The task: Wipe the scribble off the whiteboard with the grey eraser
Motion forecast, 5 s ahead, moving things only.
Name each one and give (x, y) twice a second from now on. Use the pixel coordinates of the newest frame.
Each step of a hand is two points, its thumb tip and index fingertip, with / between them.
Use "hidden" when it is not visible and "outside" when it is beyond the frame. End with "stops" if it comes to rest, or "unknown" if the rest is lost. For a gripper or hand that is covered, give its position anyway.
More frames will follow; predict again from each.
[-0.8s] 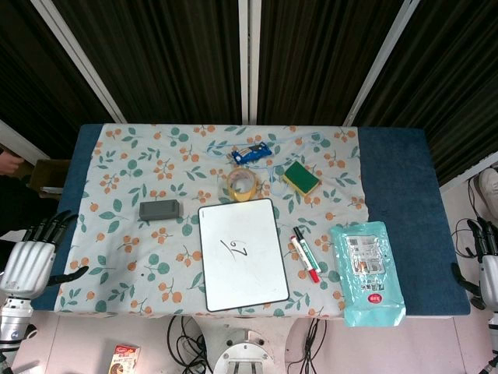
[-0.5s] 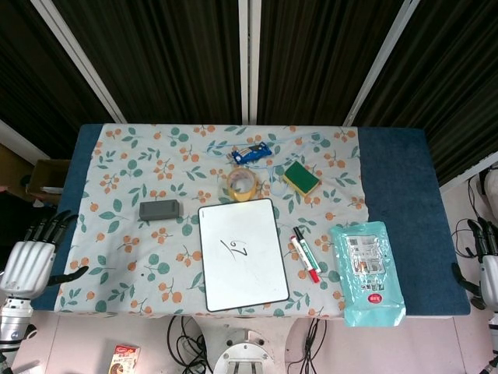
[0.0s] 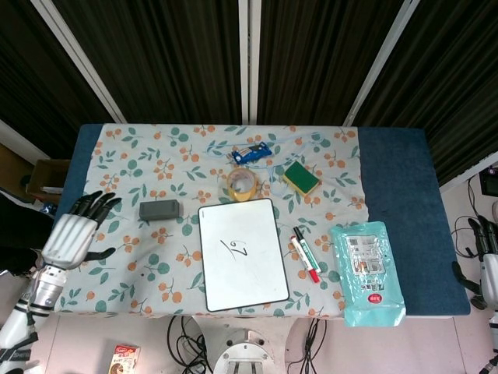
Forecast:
grey eraser: (160, 210) (160, 210) (160, 210) (160, 210) (160, 211) (161, 211) (174, 219) (200, 244) (227, 268) (235, 265) (236, 253)
left robot hand: (115, 249)/(121, 199) (155, 234)/(164, 191) (169, 226)/(177, 190) (166, 223)/(171, 195) (166, 222)/(168, 198) (168, 220)/(169, 199) (180, 229)/(181, 208) (205, 255)/(209, 233) (232, 279)/(237, 257) (241, 276)/(246, 254) (243, 264)/(246, 242)
right robot hand: (454, 262)/(469, 219) (461, 263)/(478, 220) (463, 263)/(481, 221) (462, 263)/(479, 221) (460, 263)/(477, 221) (460, 263)/(476, 221) (460, 263)/(476, 221) (463, 263)/(480, 221) (473, 265)/(493, 224) (475, 265)/(495, 224) (479, 265)/(496, 224)
human hand: outside (40, 160)/(38, 170) (33, 210)/(31, 221) outside outside outside outside outside (13, 271)/(11, 281) outside outside

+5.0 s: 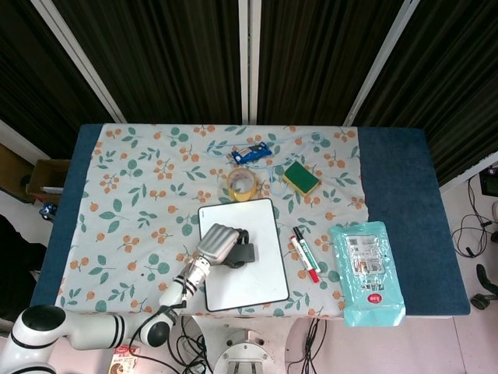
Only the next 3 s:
grey eraser: (236, 253) (221, 232) (200, 211) (172, 208) (157, 217) stops
left robot hand: (243, 264)/(246, 242) (228, 242)/(230, 221) (208, 221)/(207, 199) (180, 216)/(177, 195) (167, 225)/(164, 205) (160, 226)/(161, 183) (124, 245)/(109, 194)
right robot hand: (479, 265)/(496, 224) (479, 264)/(496, 224) (477, 263)/(496, 222) (471, 263)/(488, 222) stops

